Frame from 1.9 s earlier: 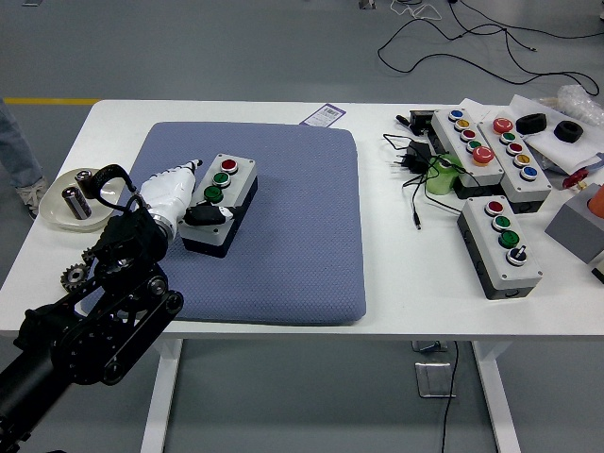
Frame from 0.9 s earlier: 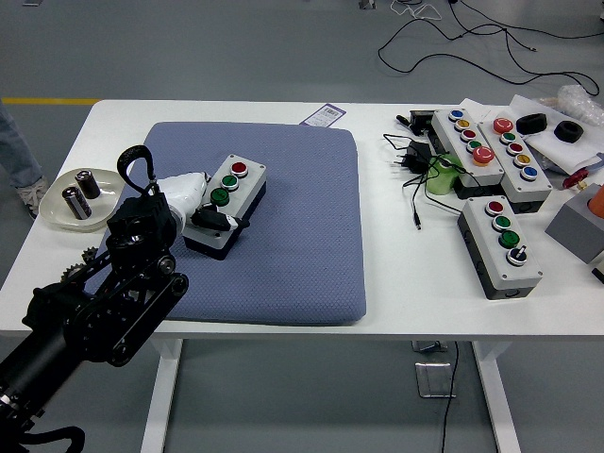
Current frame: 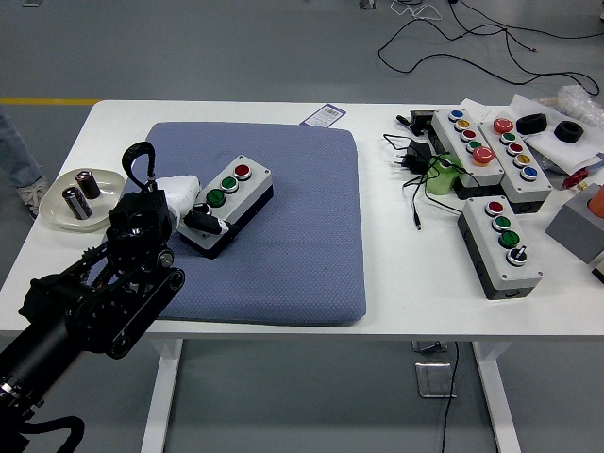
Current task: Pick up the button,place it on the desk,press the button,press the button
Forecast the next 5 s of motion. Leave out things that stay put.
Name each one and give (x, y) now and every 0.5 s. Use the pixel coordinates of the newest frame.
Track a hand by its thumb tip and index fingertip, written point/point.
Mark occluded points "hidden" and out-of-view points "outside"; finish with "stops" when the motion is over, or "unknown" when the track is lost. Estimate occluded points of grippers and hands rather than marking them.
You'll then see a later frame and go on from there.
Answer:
grey push-button box: (226, 206) (223, 204) (228, 204) (262, 217) (274, 225) (278, 230) stops
white and black robot hand: (235, 230)/(201, 190) (233, 229)/(197, 190) (234, 228)/(202, 186) (255, 240)/(236, 192) (261, 246)/(252, 196) (262, 249)/(261, 198) (256, 249)/(256, 197) (255, 241)/(265, 175) (285, 199)/(278, 130) (307, 205)/(292, 182) (304, 214)/(290, 203)

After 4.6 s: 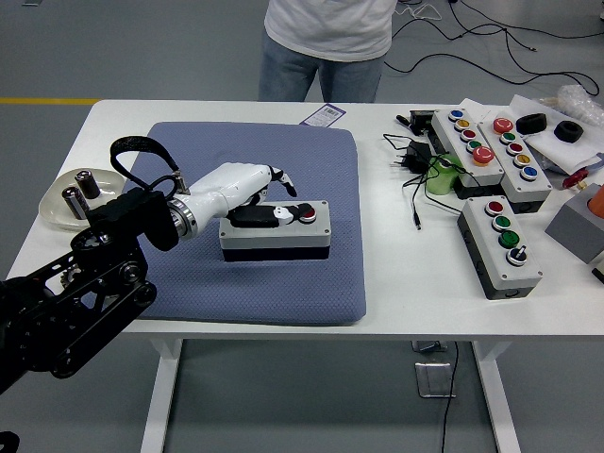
white and black robot hand: (310, 208)/(294, 194) (302, 216)/(289, 206) (304, 216)/(290, 207) (317, 210)/(304, 203) (324, 220)/(311, 214) (318, 222)/(307, 211) (257, 102)/(251, 106) (170, 75)/(180, 78) (159, 86)/(173, 91) (156, 89)/(170, 95) (154, 93)/(169, 99)

